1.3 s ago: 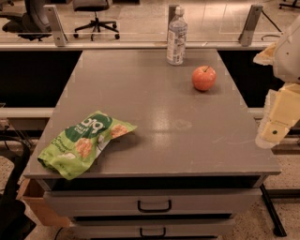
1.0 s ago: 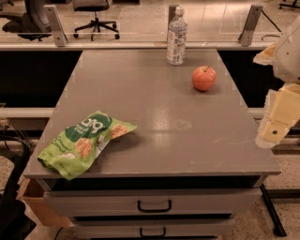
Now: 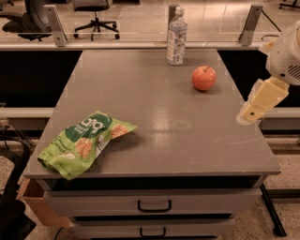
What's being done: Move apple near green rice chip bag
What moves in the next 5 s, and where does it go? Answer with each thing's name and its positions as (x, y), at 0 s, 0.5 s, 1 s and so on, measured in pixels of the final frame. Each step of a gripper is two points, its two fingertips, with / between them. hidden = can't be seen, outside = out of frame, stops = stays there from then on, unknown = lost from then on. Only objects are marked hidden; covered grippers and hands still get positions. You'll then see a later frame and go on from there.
red apple: (204, 78) (204, 78) (204, 78) (204, 78) (204, 78) (204, 78) (204, 78) (202, 78) (201, 77) (199, 76) (198, 74)
robot gripper: (241, 121)/(261, 48) (225, 109)/(257, 47) (213, 99)/(251, 49) (201, 89)/(245, 53) (195, 86)/(240, 55) (192, 87)/(236, 58) (185, 90)/(220, 66) (183, 88)/(210, 68) (181, 87)/(204, 69) (181, 85)/(201, 69) (180, 83)/(197, 69)

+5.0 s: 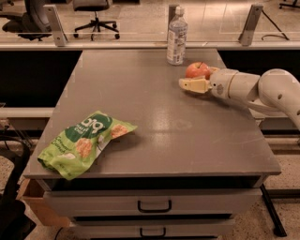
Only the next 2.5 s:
red apple: (198, 74) (200, 74) (199, 83) (182, 111) (165, 134) (159, 136)
robot gripper: (180, 83)/(197, 69) (182, 84)/(201, 69) (180, 93)/(201, 76) (163, 123)/(184, 103) (146, 145)/(168, 123) (142, 148)/(163, 126)

